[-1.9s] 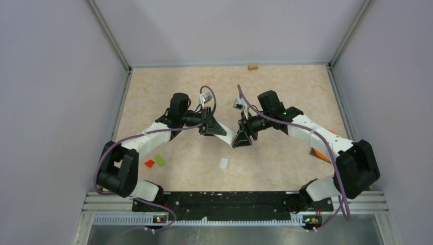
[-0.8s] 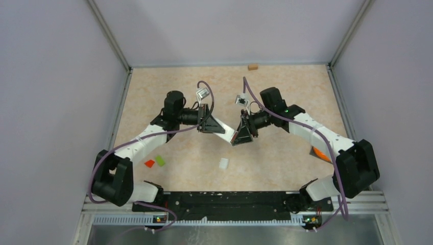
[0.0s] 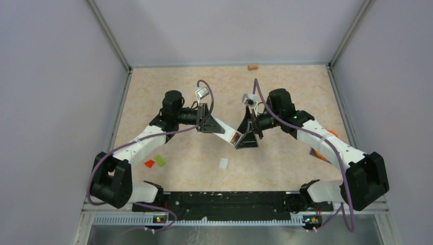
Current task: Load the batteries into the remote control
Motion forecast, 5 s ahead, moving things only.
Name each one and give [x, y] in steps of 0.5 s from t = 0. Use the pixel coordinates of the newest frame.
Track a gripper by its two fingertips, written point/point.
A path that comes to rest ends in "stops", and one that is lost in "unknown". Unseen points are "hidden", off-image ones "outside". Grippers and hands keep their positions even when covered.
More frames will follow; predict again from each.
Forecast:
white remote control: [227, 132] [227, 133] [227, 133] [227, 133] [227, 133] [226, 132] [217, 126] [196, 120] [185, 117] [183, 115] [182, 114]
red and black battery: [235, 137] [234, 138] [234, 139] [234, 139] [234, 139] [234, 138] [225, 131] [204, 121] [193, 117] [191, 115] [190, 114]
robot's left gripper: [224, 131]/[225, 131] [224, 131]/[225, 131] [224, 132]/[224, 132] [224, 132]/[224, 132] [224, 132]/[224, 131] [224, 131]/[224, 131] [215, 124]/[216, 123] [193, 118]/[195, 117] [177, 118]/[180, 117] [180, 116]/[182, 114] [180, 114]/[182, 112]
robot's right gripper: [236, 146]/[235, 134] [233, 142]/[233, 138] [234, 137]/[235, 128] [234, 132]/[237, 128] [235, 135]/[237, 132] [236, 135]/[236, 134] [236, 127]/[243, 116] [227, 144]/[235, 142] [226, 150]/[233, 135] [232, 162]/[230, 147] [228, 164]/[226, 151]

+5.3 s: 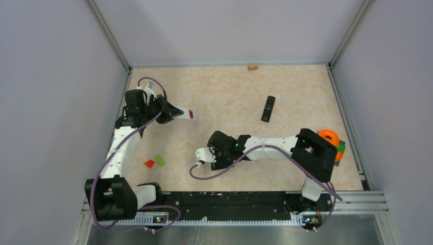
white remote control: [183, 114] [183, 113] [183, 113] [183, 113] [183, 113] [184, 113] [186, 112] [191, 113] [200, 112] [209, 110] [210, 110]
white battery cover: hidden hidden hidden hidden hidden hidden hidden [216, 129] [219, 120] [222, 111] [223, 108]
red and black battery: [191, 114] [191, 114] [191, 114] [191, 114] [191, 114] [193, 114] [194, 113] [199, 114] [208, 113] [218, 112] [219, 111]
robot's left gripper: [180, 113]/[182, 112] [180, 113]/[182, 112] [180, 113]/[182, 111] [180, 113]/[182, 112] [181, 113]/[183, 112] [181, 113]/[183, 112] [181, 112]/[183, 111] [191, 115]/[192, 114] [204, 114]/[205, 112] [207, 110]/[207, 108] [207, 110]/[207, 108]
robot's right gripper: [223, 163]/[221, 150] [217, 165]/[214, 152] [213, 158]/[212, 155] [207, 159]/[206, 157] [208, 158]/[207, 154] [208, 157]/[208, 157] [212, 156]/[212, 156] [218, 127]/[218, 127] [227, 104]/[227, 104] stops

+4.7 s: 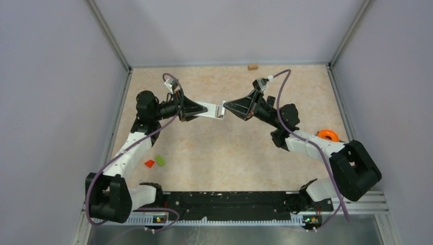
robot's right gripper: [224, 103]/[224, 103] [224, 103]/[224, 103] [223, 101]/[223, 102] [222, 101]/[222, 101] [225, 104]/[225, 104] [225, 104]/[224, 105] [227, 104]/[226, 107] [228, 105]/[227, 113] [223, 102]/[224, 108] stops

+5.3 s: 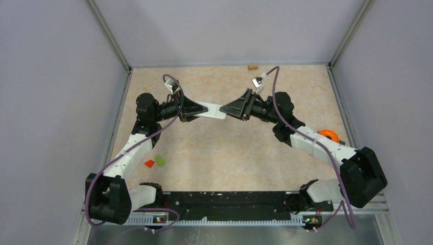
white remote control: [212, 110] [212, 112] [211, 108] [212, 108] [216, 112] [216, 116] [217, 118] [218, 121] [216, 126] [212, 125] [219, 113]
white battery cover: [221, 112] [222, 113] [221, 109] [222, 109] [226, 115] [226, 119] [226, 123] [227, 126] [225, 131] [221, 131] [226, 121]
robot's left gripper: [208, 110]/[207, 108] [208, 111]/[208, 109] [209, 110]/[209, 108] [208, 105]/[208, 103] [213, 112]/[214, 111] [213, 116]/[213, 115] [214, 114]/[214, 113] [217, 120]/[217, 120] [214, 125]/[214, 126] [212, 125]/[213, 126] [196, 112]/[208, 115]
robot's right gripper: [220, 108]/[222, 110] [220, 110]/[221, 111] [219, 109]/[220, 110] [215, 100]/[217, 101] [222, 110]/[225, 109] [225, 118]/[226, 117] [221, 114]/[222, 114] [224, 118]/[227, 114] [224, 130]/[223, 124] [219, 130]/[219, 129] [223, 121]/[224, 120]

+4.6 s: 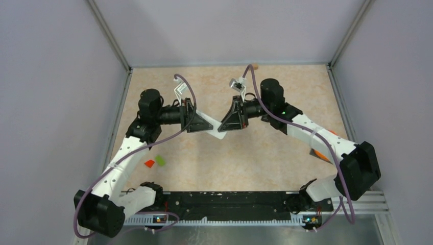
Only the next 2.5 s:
white remote control: [212, 125] [220, 111] hidden [249, 118] stops
white battery cover: [221, 131] [227, 120] hidden hidden hidden hidden
robot's left gripper: [212, 124]/[213, 126] [190, 110]/[205, 111] [182, 111]/[198, 111] [182, 113]/[198, 112] [180, 114]/[197, 113] [165, 112]/[184, 109]
robot's right gripper: [218, 129]/[218, 128] [228, 117]/[229, 116] [254, 120]/[256, 120] [251, 123]/[256, 122] [241, 127]/[252, 123] [266, 112]/[287, 113]

